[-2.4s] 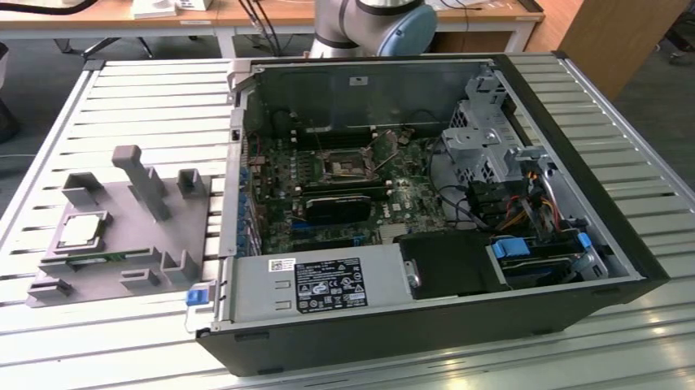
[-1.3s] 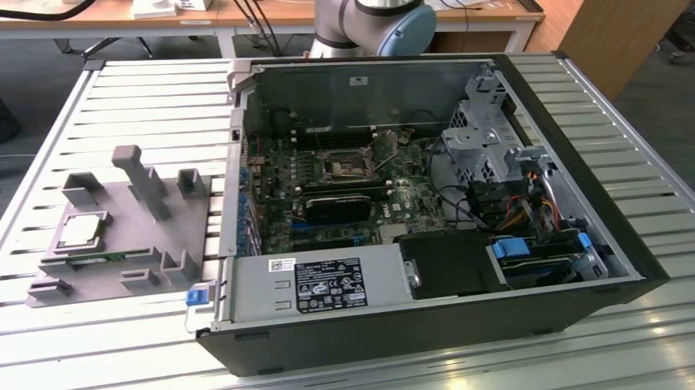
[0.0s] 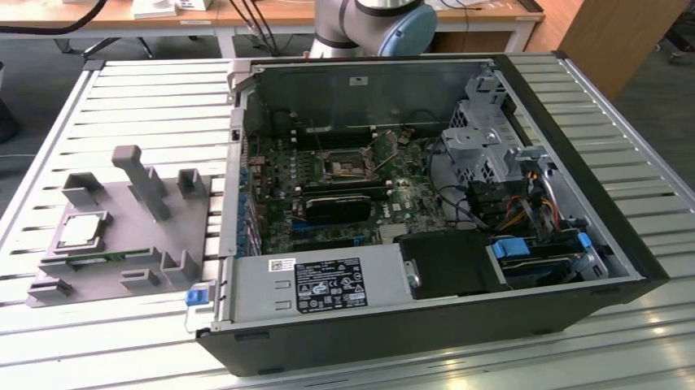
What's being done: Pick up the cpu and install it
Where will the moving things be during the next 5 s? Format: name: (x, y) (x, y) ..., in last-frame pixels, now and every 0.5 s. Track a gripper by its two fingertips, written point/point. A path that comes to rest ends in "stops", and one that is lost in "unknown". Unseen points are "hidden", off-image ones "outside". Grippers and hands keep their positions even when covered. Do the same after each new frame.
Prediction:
gripper: (9, 157)/(9, 157) (21, 162)/(2, 162) (34, 166)/outside (43, 169)/outside (47, 173)/outside (49, 176)/outside (51, 178)/outside (52, 180)/outside (54, 182)/(0, 182) (56, 185)/(2, 185) (57, 187)/(4, 187)

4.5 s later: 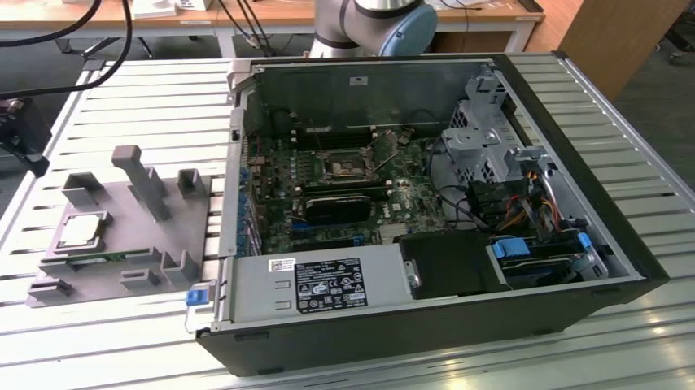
gripper: (56, 185)/(2, 185) (57, 187)/(4, 187) (60, 191)/(7, 192) (61, 194)/(9, 194) (69, 196)/(11, 197) (75, 199)/(9, 200) (78, 201)/(13, 203) (82, 204)/(17, 206) (85, 207)/(22, 209) (89, 210)/(26, 213) (92, 213)/(31, 215)

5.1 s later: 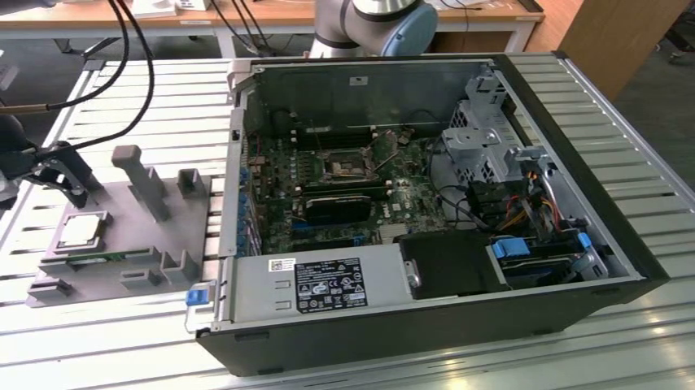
gripper: (93, 213)/(32, 216) (97, 216)/(36, 219) (100, 220)/(41, 222) (103, 223)/(45, 225) (104, 226)/(52, 228) (104, 228)/(54, 231) (106, 230)/(60, 234) (106, 234)/(67, 237) stops

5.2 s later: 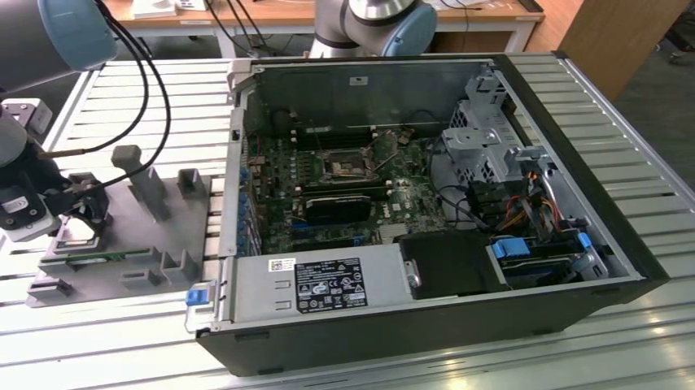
silver square CPU chip: (80, 230) (79, 230) (79, 230) (79, 230) (79, 230) (79, 230) (79, 230) (77, 227) (72, 222) (68, 217) (65, 215)
gripper: (110, 237)/(71, 239) (108, 237)/(75, 239) (109, 237)/(77, 239) (110, 236)/(76, 239) (111, 236)/(73, 239) (110, 236)/(73, 239) (108, 237)/(76, 239) (105, 234)/(74, 236) (102, 231)/(71, 233) (98, 226)/(66, 229) (96, 223)/(64, 226)

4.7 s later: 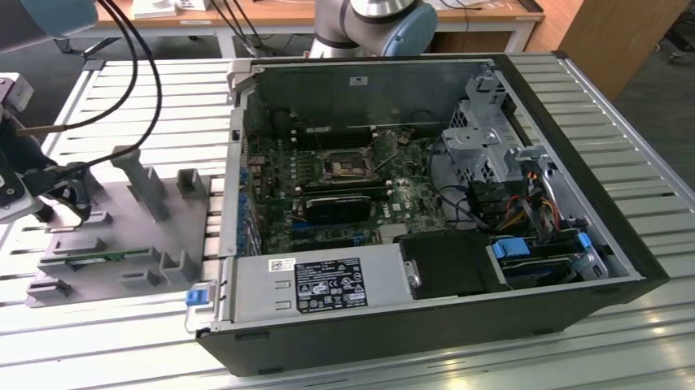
silver square CPU chip: (66, 216) (65, 214) (64, 213) (62, 212) (61, 211) (60, 210) (58, 209) (57, 208) (55, 206) (52, 204) (49, 202)
gripper: (96, 224)/(65, 227) (95, 223)/(63, 225) (95, 222)/(63, 224) (93, 221)/(61, 223) (93, 220)/(60, 222) (92, 219)/(59, 221) (91, 218)/(58, 220) (90, 217)/(57, 220) (89, 216)/(56, 218) (87, 214)/(54, 217) (85, 212)/(51, 214)

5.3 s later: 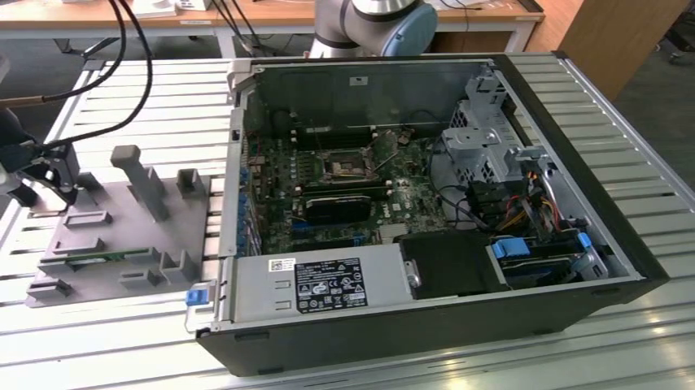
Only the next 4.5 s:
silver square CPU chip: (48, 200) (46, 198) (43, 196) (42, 194) (41, 193) (40, 192) stops
gripper: (83, 210)/(49, 212) (80, 207)/(46, 210) (79, 205)/(44, 208) (78, 204)/(43, 206) (77, 203)/(42, 205) (76, 202)/(41, 204) stops

